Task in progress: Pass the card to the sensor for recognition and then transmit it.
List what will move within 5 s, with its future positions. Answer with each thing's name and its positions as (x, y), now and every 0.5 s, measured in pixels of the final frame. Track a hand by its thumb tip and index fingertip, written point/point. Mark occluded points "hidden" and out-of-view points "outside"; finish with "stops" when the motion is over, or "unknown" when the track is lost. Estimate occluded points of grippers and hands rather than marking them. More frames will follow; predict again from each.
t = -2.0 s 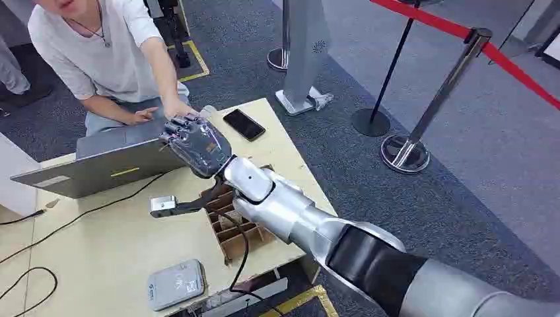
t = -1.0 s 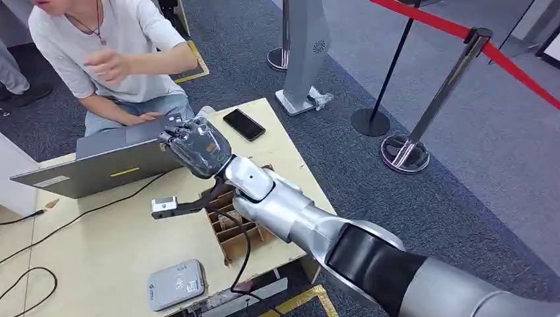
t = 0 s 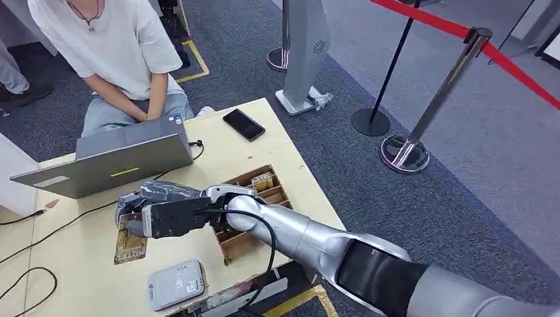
tan printed card: (130, 239) (140, 248) (157, 291) (163, 293) (168, 291) (174, 282) (180, 273) (180, 268) (171, 261) (161, 254) (151, 221)
five-fingered robot hand: (129, 226)/(118, 220) (137, 237)/(126, 233) (152, 277)/(139, 269) (157, 279)/(141, 272) (161, 279)/(144, 272) (168, 270)/(152, 263) (176, 262)/(164, 254) (177, 259)/(166, 250) (167, 251)/(156, 243) (158, 243)/(147, 236) (149, 213)/(140, 204)
human hand on the right: (147, 123)/(151, 129) (159, 121)/(163, 128) (159, 121)/(163, 128) (159, 121)/(163, 128) (159, 121)/(163, 128) (159, 121)/(163, 128) (159, 121)/(163, 128) (159, 121)/(161, 128) (155, 119)/(157, 126) (151, 117)/(154, 124) (146, 93)/(145, 109)

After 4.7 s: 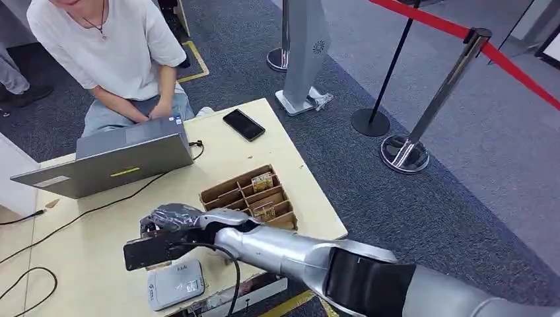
tan printed card: (157, 251) (147, 200) (154, 146) (161, 102) (144, 97) (111, 77) hidden hidden hidden hidden hidden
five-fingered robot hand: (154, 240)/(143, 233) (146, 195)/(139, 185) (154, 146)/(147, 134) (162, 109)/(153, 89) (152, 121)/(139, 79) (141, 149)/(143, 83) (170, 186)/(173, 124) (190, 209)/(189, 149) (206, 212)/(193, 159) (216, 216)/(197, 165) (225, 216)/(204, 166)
human hand on the right: (150, 116)/(152, 123) (143, 77)/(140, 99) (150, 82)/(141, 103) (156, 95)/(144, 111) (143, 96)/(132, 103) (125, 90)/(120, 96) (151, 116)/(151, 122) (160, 116)/(162, 124) stops

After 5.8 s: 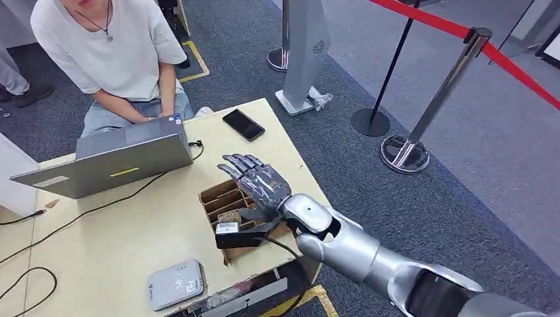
tan printed card: hidden hidden hidden hidden hidden hidden hidden hidden (161, 106) (172, 72) (179, 72)
tan printed card: (230, 219) (230, 219) (230, 219) (230, 219) (230, 219) (230, 217) (230, 214) (229, 211) (226, 197) (219, 166) (206, 141)
five-fingered robot hand: (240, 213)/(218, 166) (241, 209)/(219, 166) (236, 200)/(230, 185) (234, 200)/(221, 178) (234, 201)/(214, 173) (231, 200)/(214, 175) (228, 198)/(215, 180) (225, 196)/(216, 185) (221, 189)/(215, 179) (216, 165)/(214, 157) (207, 142)/(203, 134)
human hand on the right: (159, 116)/(161, 124) (159, 116)/(161, 124) (159, 116)/(161, 124) (159, 116)/(161, 124) (159, 116)/(161, 124) (159, 116)/(161, 123) (158, 116)/(160, 123) (158, 116)/(159, 123) (160, 105)/(154, 110) (174, 67)/(155, 74) (181, 60)/(166, 77)

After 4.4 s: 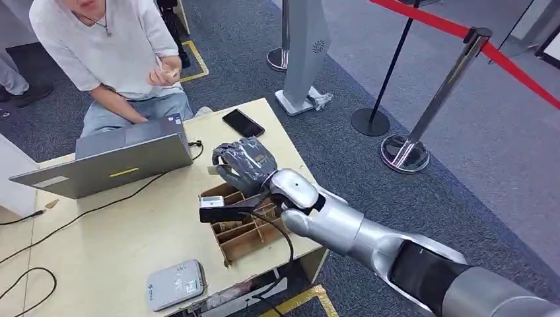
tan printed card: (220, 171) (213, 145) (177, 122) (149, 116) (142, 121) (140, 119) (135, 114) (136, 106) (142, 99) (175, 91) hidden
five-fingered robot hand: (217, 170)/(214, 161) (214, 146)/(211, 138) (180, 125)/(174, 115) (151, 118)/(145, 107) (144, 122)/(140, 108) (142, 120)/(137, 106) (136, 116)/(131, 102) (139, 110)/(133, 96) (146, 116)/(132, 83) (134, 144)/(119, 78) (140, 152)/(130, 91)
human hand on the right: (172, 68)/(152, 74) (181, 60)/(166, 77) outside outside outside (164, 5)/(171, 4) (153, 46)/(159, 52) (137, 93)/(128, 102) (137, 96)/(121, 94) (173, 88)/(165, 92) (181, 96)/(184, 107)
human hand on the left: (150, 121)/(150, 127) (157, 115)/(155, 121) (151, 102)/(151, 108) (151, 101)/(153, 108) (178, 89)/(178, 97) (165, 93)/(166, 101) (147, 100)/(149, 108) (139, 107)/(141, 116) (142, 112)/(142, 119) (145, 110)/(145, 117) (167, 101)/(172, 110)

